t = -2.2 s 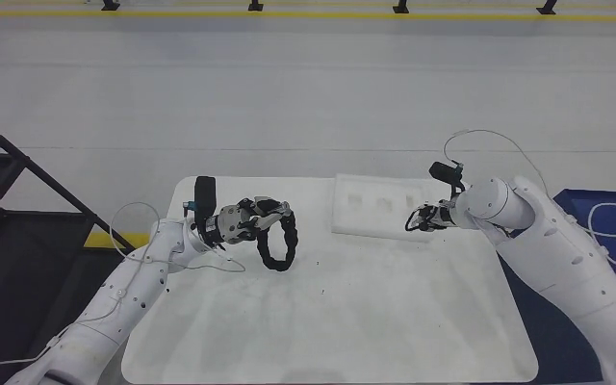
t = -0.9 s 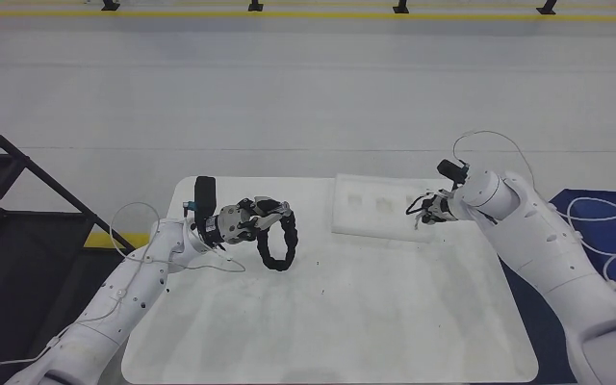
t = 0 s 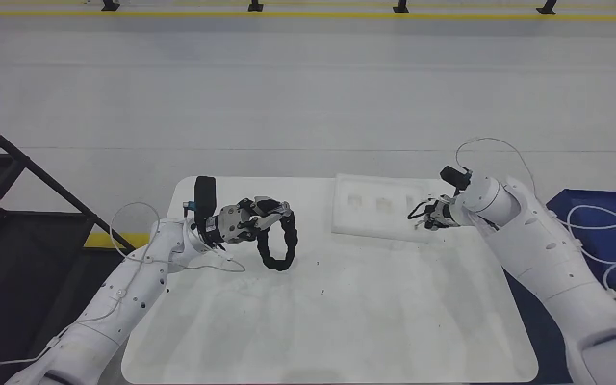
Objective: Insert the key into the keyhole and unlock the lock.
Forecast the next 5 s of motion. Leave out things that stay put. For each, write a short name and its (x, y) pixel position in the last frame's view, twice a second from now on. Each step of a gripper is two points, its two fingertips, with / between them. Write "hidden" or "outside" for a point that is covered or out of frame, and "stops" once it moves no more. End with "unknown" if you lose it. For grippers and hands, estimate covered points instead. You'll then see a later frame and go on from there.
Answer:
robot's right gripper: (424, 219)/(425, 219) (420, 219)/(421, 219) (396, 208)/(426, 221) (390, 225)/(430, 219) (390, 229)/(430, 222) (402, 233)/(431, 206) (408, 239)/(429, 207) (415, 227)/(421, 217) (416, 216)/(417, 215) (422, 215)/(422, 214) (413, 214)/(414, 213)

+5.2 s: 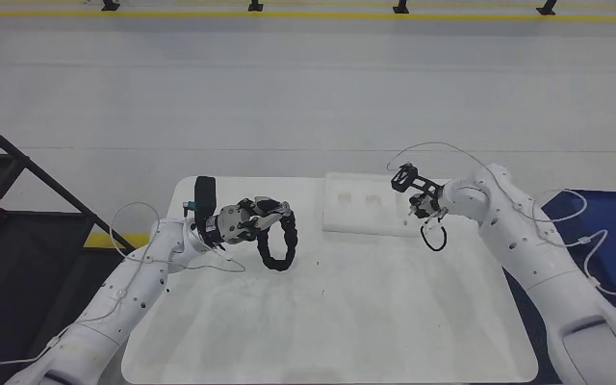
black chain lock: (277, 240) (277, 240) (277, 240) (278, 239) (290, 241) (327, 261) (333, 252) (338, 262) (340, 261) stops
small metal key: (409, 218) (405, 219) (389, 222) (376, 233) (378, 233) (386, 240) (384, 242) (381, 247) (374, 240) (368, 238) (364, 237)
robot's left gripper: (280, 206)/(280, 210) (280, 206)/(280, 210) (280, 206)/(280, 210) (280, 206)/(280, 210) (294, 206)/(295, 211) (342, 230)/(342, 235) (345, 229)/(345, 234) (346, 240)/(347, 245) (347, 237)/(348, 241) (343, 234)/(345, 239) (342, 232)/(343, 237)
robot's right gripper: (411, 209)/(412, 208) (406, 212)/(407, 211) (387, 222)/(388, 222) (379, 231)/(380, 231) (387, 224)/(388, 223) (392, 238)/(392, 237) (392, 237)/(393, 236) (394, 240)/(395, 239) (379, 237)/(380, 236) (370, 237)/(370, 236) (367, 236)/(368, 236)

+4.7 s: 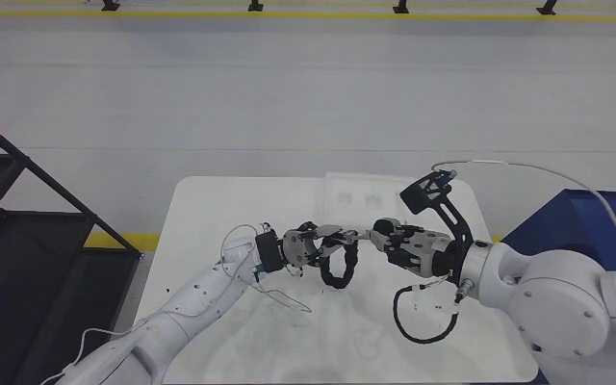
robot's right gripper: (368, 234)/(369, 233) (368, 235)/(369, 234) (367, 236)/(368, 235) (369, 231)/(369, 231) (367, 229)/(368, 229) (366, 230)/(367, 230) (363, 233)/(364, 233) (358, 237)/(359, 237) (355, 245)/(357, 244) (345, 288)/(384, 237) (357, 301)/(389, 234)

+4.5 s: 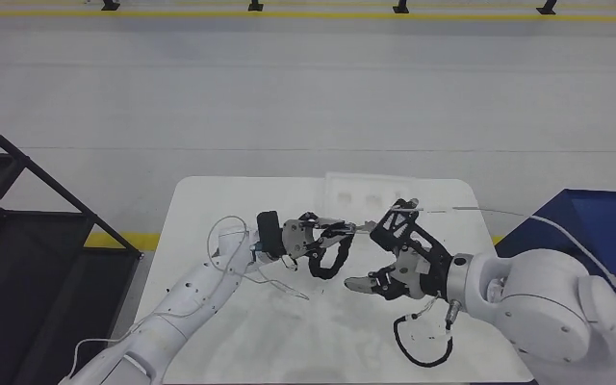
black chain lock: (331, 252) (331, 254) (331, 256) (330, 259) (329, 263) (330, 267) (332, 272) (333, 276) (333, 278) (332, 281) (330, 287)
small metal key: (365, 227) (366, 229) (367, 231) (368, 235) (368, 240) (368, 244) (367, 249) (366, 255) (365, 268) (364, 281) (362, 290)
robot's left gripper: (345, 225)/(346, 230) (340, 232)/(341, 237) (351, 228)/(351, 233) (351, 231)/(352, 235) (348, 237)/(349, 242) (349, 244)/(349, 249) (348, 245)/(348, 249) (349, 245)/(349, 249) (345, 247)/(345, 251) (333, 263)/(333, 267) (345, 288)/(345, 299)
robot's right gripper: (345, 288)/(384, 237) (357, 301)/(389, 234) (348, 303)/(375, 228) (347, 295)/(380, 226) (374, 288)/(388, 214) (369, 259)/(371, 239) (366, 250)/(368, 243) (366, 258)/(366, 257) (363, 279)/(377, 245) (370, 289)/(401, 225) (365, 290)/(391, 231)

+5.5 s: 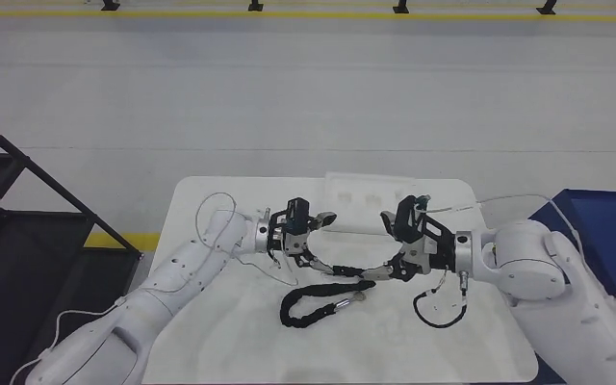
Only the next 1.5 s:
robot's left gripper: (335, 214)/(332, 273) (309, 134)/(311, 199) (303, 112)/(306, 176) (302, 112)/(306, 176)
robot's right gripper: (363, 280)/(378, 221) (381, 223)/(395, 164) (385, 191)/(398, 133) (385, 191)/(398, 133)

